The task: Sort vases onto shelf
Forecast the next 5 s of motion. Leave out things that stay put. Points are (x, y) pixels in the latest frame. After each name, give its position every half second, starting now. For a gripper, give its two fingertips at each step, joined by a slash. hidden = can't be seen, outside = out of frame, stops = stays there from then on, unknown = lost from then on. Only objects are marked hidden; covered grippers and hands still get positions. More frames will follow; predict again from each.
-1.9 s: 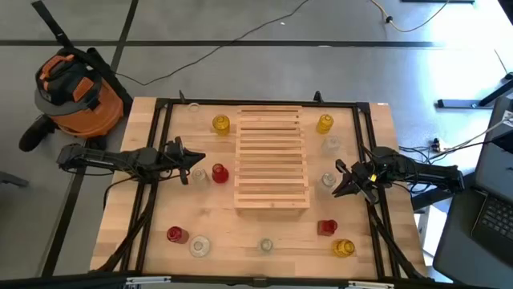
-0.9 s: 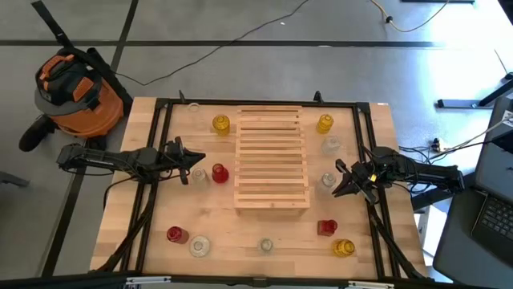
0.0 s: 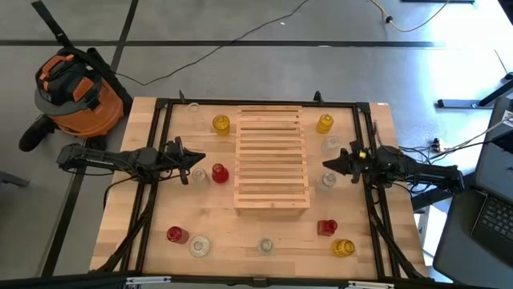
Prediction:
robot's left gripper: (206, 156)/(206, 156) (206, 156)/(206, 156) (206, 156)/(206, 156) (202, 148)/(202, 148) (148, 118)/(148, 118) (169, 86)/(169, 86) (195, 57)/(195, 57) (202, 56)/(202, 56) (206, 61)/(206, 61) (207, 63)/(207, 63) (208, 65)/(208, 65)
robot's right gripper: (323, 163)/(323, 163) (352, 116)/(352, 116) (401, 83)/(401, 83) (263, 126)/(263, 126) (339, 76)/(339, 76) (342, 90)/(346, 89) (332, 131)/(342, 128) (329, 136)/(338, 135) (324, 143)/(335, 139) (328, 143)/(339, 142) (335, 144)/(343, 143)

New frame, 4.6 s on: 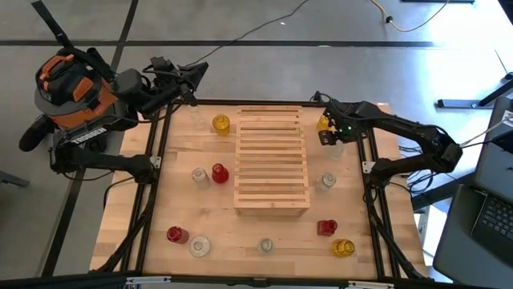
clear square glass vase: (335, 149) (336, 149) (335, 148) (336, 137) (319, 117) (297, 107) (280, 105) (275, 109) stops
robot's left gripper: (208, 63)/(208, 63) (209, 66)/(209, 66) (211, 69)/(211, 69) (211, 69)/(211, 69) (211, 70)/(211, 70) (213, 72)/(213, 72) (215, 78)/(215, 78) stops
robot's right gripper: (332, 144)/(342, 142) (336, 144)/(343, 143) (336, 148)/(339, 147) (338, 145)/(340, 144) (325, 111)/(327, 110) (297, 103)/(299, 101) (284, 103)/(286, 101) (273, 107)/(277, 104) stops

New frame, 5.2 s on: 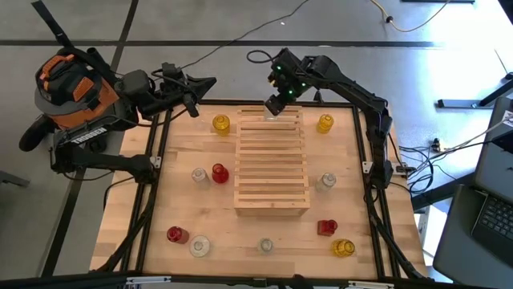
yellow glass vase: (325, 124) (325, 124) (325, 124) (325, 124) (325, 124) (323, 123) (316, 121) (308, 118) (299, 119) (287, 125) (275, 131)
robot's right gripper: (270, 109)/(276, 104) (290, 107)/(296, 102) (321, 104)/(329, 100) (322, 118)/(330, 116) (323, 115)/(331, 113) (322, 120)/(329, 119) (328, 125)/(331, 124) (325, 119)/(328, 117) (293, 117)/(296, 114) (278, 129)/(280, 125) (274, 130)/(276, 125)

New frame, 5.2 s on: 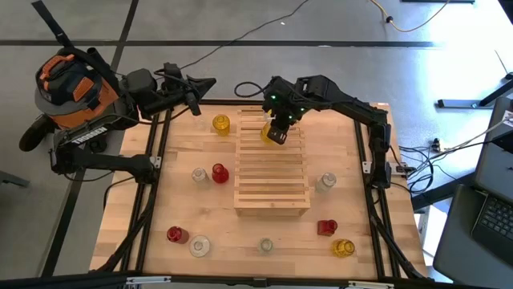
robot's left gripper: (215, 79)/(215, 79) (215, 79)/(215, 79) (217, 84)/(217, 84) (217, 85)/(217, 85) (217, 85)/(217, 85) stops
robot's right gripper: (272, 129)/(274, 124) (270, 132)/(274, 122) (281, 133)/(285, 128) (289, 139)/(290, 139) (283, 137)/(283, 137) (284, 146)/(284, 146) (285, 148)/(285, 148) (315, 159)/(317, 157) (328, 179)/(339, 168) (328, 183)/(334, 176) (331, 176)/(331, 176)

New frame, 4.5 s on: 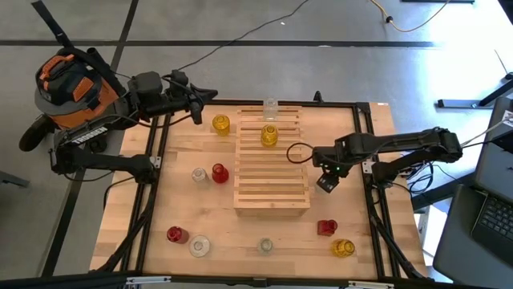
tall clear glass vase: (325, 183) (325, 183) (323, 183) hidden (317, 183) (312, 182) (321, 162) (334, 137) (337, 120) (325, 112) (303, 106)
robot's left gripper: (217, 92)/(217, 92) (218, 89)/(218, 89) (220, 91)/(220, 91) (221, 94)/(221, 94) (220, 93)/(220, 93) (219, 92)/(219, 92) (215, 111)/(215, 111) (218, 158)/(218, 158) (232, 166)/(232, 166) (230, 163)/(230, 163) (226, 160)/(226, 160)
robot's right gripper: (328, 183)/(334, 176) (331, 176)/(331, 176) (312, 180)/(318, 171) (311, 190)/(317, 182) (305, 177)/(312, 166) (296, 178)/(302, 168) (309, 176)/(314, 169) (323, 149)/(330, 146) (332, 127)/(338, 125) (316, 123)/(320, 117) (295, 110)/(298, 104)

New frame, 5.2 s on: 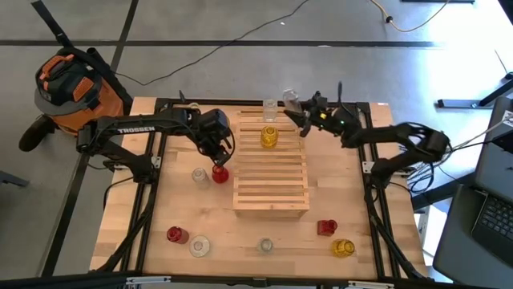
robot's left gripper: (226, 159)/(226, 159) (226, 163)/(226, 163) (226, 165)/(226, 165) (226, 165)/(226, 165) (226, 166)/(226, 166) (226, 166)/(226, 166) (226, 167)/(226, 167) (225, 162)/(225, 162) (200, 118)/(200, 118) (188, 110)/(196, 114) (191, 106)/(199, 112)
robot's right gripper: (286, 109)/(288, 102) (284, 109)/(286, 102) (283, 109)/(285, 102) (283, 110)/(286, 102) (283, 112)/(286, 101) (284, 105)/(287, 93) (278, 100)/(281, 89) (296, 90)/(300, 77) (345, 79)/(352, 68) (358, 78)/(361, 68) (355, 75)/(358, 67)

